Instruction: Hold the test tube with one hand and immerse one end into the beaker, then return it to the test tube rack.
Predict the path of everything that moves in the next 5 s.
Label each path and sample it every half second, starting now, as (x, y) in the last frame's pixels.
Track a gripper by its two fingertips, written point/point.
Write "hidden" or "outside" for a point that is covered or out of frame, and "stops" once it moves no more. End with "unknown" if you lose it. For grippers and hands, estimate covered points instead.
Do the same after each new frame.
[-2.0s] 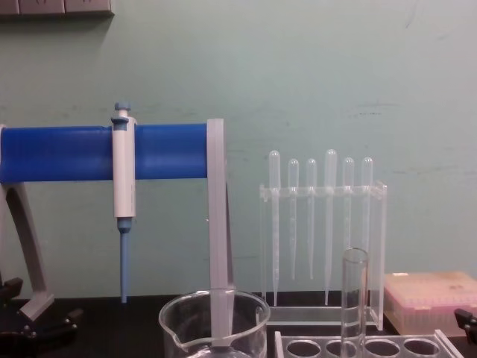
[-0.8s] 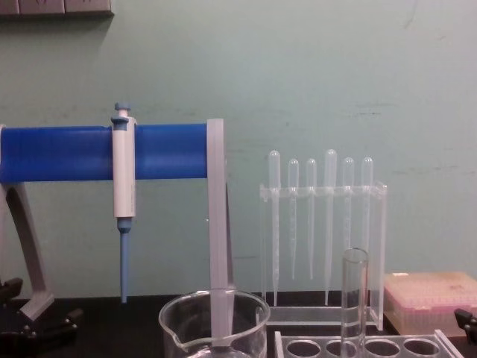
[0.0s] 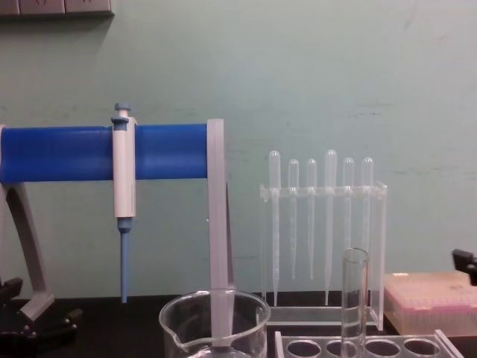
glass test tube: (353, 346) (353, 346) (353, 346) (353, 346) (353, 346) (353, 346) (353, 346) (353, 346) (356, 338) (358, 327) (357, 289)
robot's right gripper: (460, 260)/outside outside outside outside/(405, 301) (353, 353)/(366, 287) (336, 345)/(352, 285) (333, 338)/(350, 280) (334, 327)/(345, 290) (342, 315)/(345, 301) (343, 302)/(348, 289) (348, 261)/(353, 252)

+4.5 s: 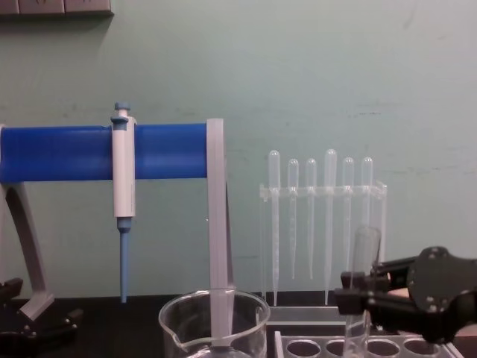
glass test tube: (358, 327) (357, 289) (356, 251) (355, 236) (354, 228) (353, 223) (353, 223) (353, 223) (347, 211) (338, 196) (321, 182)
robot's right gripper: (343, 302)/(348, 289) (348, 261)/(353, 252) (343, 222)/(347, 215) (338, 193)/(342, 186) (339, 194)/(343, 186) (339, 194)/(344, 187) (339, 194)/(344, 187) (339, 194)/(343, 187) (339, 194)/(343, 187) (339, 192)/(343, 185) (308, 145)/(313, 139)

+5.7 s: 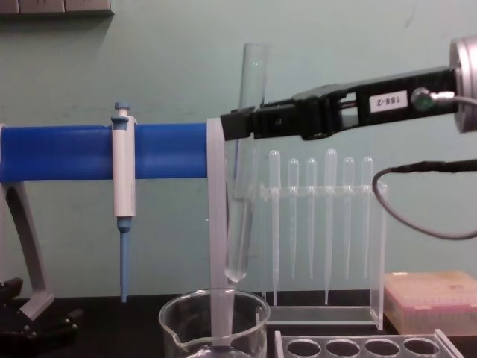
glass test tube: (246, 163) (226, 211) (231, 263) (236, 301) (239, 316) (235, 319) (231, 320) stops
robot's right gripper: (231, 130)/(238, 125) (210, 181)/(218, 174) (214, 244)/(221, 235) (219, 272)/(226, 262) (222, 292)/(228, 281) (216, 290)/(224, 279) stops

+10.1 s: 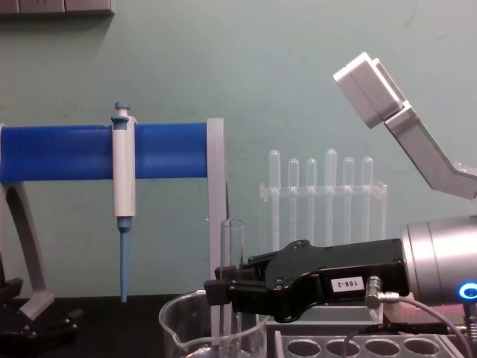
glass test tube: (231, 318) (231, 318) (231, 318) (231, 318) (231, 318) (235, 289) (242, 239) (249, 189) (301, 200) (364, 227) (381, 248)
robot's right gripper: (214, 292)/(221, 282) (214, 292)/(221, 282) (214, 292)/(221, 282) (214, 292)/(221, 282) (214, 292)/(221, 282) (213, 291)/(220, 280) (207, 241)/(214, 232) (227, 169)/(234, 162) (299, 131)/(305, 126) (372, 197)/(375, 189) (367, 219)/(371, 209)

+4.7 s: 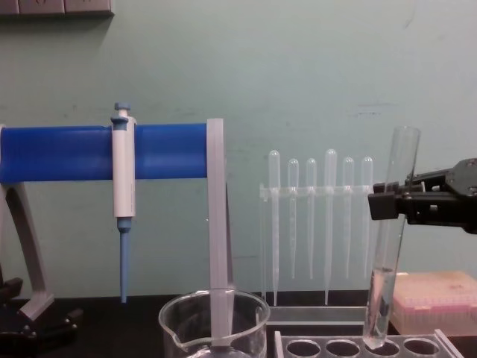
glass test tube: (390, 238) (374, 254) (364, 266) (359, 288) (356, 319) (353, 331) (363, 337) (364, 342) stops
robot's right gripper: (377, 209)/(380, 200) (359, 226)/(362, 216) (352, 239)/(356, 229) (346, 258)/(350, 248) (341, 294)/(346, 283) (337, 309)/(342, 298) (335, 315)/(343, 298) (331, 275)/(350, 238) (359, 188)/(393, 161) (431, 225)/outside (444, 274)/outside

